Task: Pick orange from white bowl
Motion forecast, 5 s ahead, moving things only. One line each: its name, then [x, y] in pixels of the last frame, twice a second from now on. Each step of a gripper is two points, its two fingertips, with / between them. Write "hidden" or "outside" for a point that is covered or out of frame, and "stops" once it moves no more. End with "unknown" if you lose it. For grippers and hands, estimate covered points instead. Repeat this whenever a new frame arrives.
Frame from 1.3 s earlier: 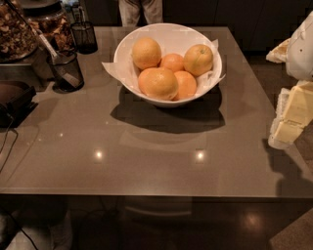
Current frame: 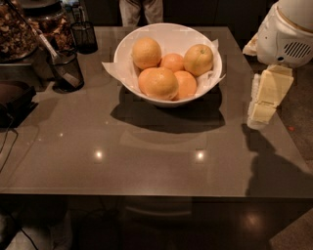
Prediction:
robot gripper: [255, 126]/[244, 52] [240, 102]/[233, 35] [225, 77]/[222, 18] [216, 70]/[216, 12] [206, 62]/[210, 6] [201, 59]/[205, 11] [201, 61]/[203, 20] [201, 62]/[204, 24] [200, 64]/[202, 29] [197, 65]/[200, 33] [196, 67]/[199, 36]

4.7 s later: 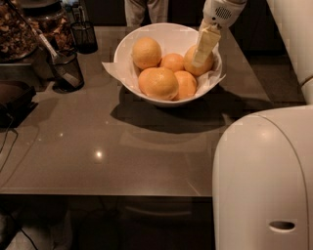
orange: [199, 60] [199, 60] [199, 60] [199, 60] [199, 60] [199, 60] [199, 60] [198, 57] [197, 49] [195, 45] [193, 41]
robot gripper: [196, 66]/[200, 34] [195, 67]/[198, 37] [196, 69]/[199, 41] [197, 72]/[200, 43] [196, 73]/[199, 45] [194, 74]/[198, 48] [193, 74]/[198, 49] [193, 72]/[198, 46] [191, 64]/[196, 38] [189, 60]/[194, 34] [187, 56]/[192, 30]

